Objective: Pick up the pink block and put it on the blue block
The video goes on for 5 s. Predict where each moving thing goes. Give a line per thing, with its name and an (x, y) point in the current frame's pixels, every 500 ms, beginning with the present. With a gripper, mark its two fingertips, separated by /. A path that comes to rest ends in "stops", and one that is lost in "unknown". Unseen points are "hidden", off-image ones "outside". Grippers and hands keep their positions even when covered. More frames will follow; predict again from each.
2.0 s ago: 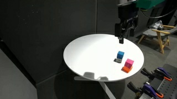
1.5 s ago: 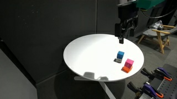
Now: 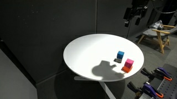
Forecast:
gripper: (137, 25)/(127, 27) (136, 28)/(127, 29) (136, 28)/(127, 30) (136, 34)/(128, 36) (137, 41)/(129, 44) (138, 45)/(131, 48) (138, 45)/(131, 49) (136, 49)/(130, 53) (136, 53)/(130, 58) (135, 55)/(130, 61) (134, 56)/(130, 62)

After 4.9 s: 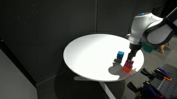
pink block: (129, 63) (129, 63) (129, 63) (129, 63) (130, 61) (130, 55) (128, 50) (125, 48) (123, 46) (123, 47) (123, 49)
gripper: (134, 56)/(130, 62) (134, 57)/(130, 63) (132, 58)/(129, 63) (131, 59)/(129, 62) (132, 58)/(129, 61) (133, 51)/(130, 55) (129, 45)/(126, 48) (126, 42)/(123, 45) (125, 42)/(123, 46) (125, 44)/(123, 47) (125, 45)/(123, 48)

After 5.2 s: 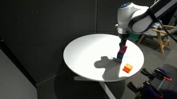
gripper: (125, 45)/(123, 49) (124, 45)/(122, 49) (124, 46)/(122, 49) (124, 45)/(122, 50) (125, 45)/(121, 51) (125, 45)/(121, 50) (131, 43)/(126, 48) (133, 41)/(128, 45) (135, 39)/(130, 43) (136, 37)/(130, 41) (137, 34)/(130, 38)

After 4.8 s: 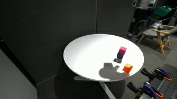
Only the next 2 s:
gripper: (136, 35)/(130, 39) (138, 33)/(131, 37) (141, 32)/(134, 36) stops

